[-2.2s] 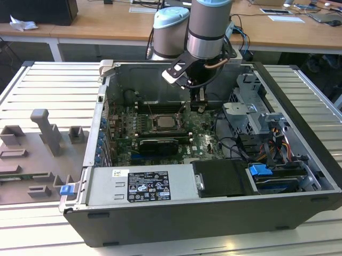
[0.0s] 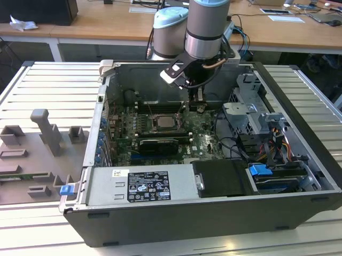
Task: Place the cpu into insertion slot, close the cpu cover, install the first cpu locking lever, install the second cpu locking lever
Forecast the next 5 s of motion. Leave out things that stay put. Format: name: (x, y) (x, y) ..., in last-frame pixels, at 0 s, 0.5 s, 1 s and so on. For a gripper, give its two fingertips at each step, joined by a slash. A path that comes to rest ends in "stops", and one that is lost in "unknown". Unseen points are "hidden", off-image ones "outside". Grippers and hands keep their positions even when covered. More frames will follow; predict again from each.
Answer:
metal cpu socket cover: (182, 113) (182, 113) (181, 113) (180, 113) (179, 114) (175, 117) (171, 120) (168, 122) stops
gripper: (192, 111)/(192, 111) (191, 111)/(191, 111) (190, 111)/(190, 111) (189, 111)/(189, 111) (187, 111)/(187, 111) (183, 113)/(183, 112) (178, 115)/(178, 115) (174, 116)/(173, 116) (171, 116)/(171, 116) stops

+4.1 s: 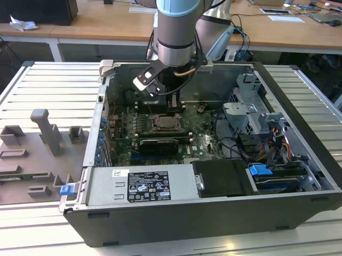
gripper: (171, 116)/(171, 116) (170, 116)/(170, 116) (170, 116)/(170, 116) (170, 116)/(170, 115) (170, 113)/(170, 113) (171, 110)/(171, 110) (171, 107)/(171, 107) stops

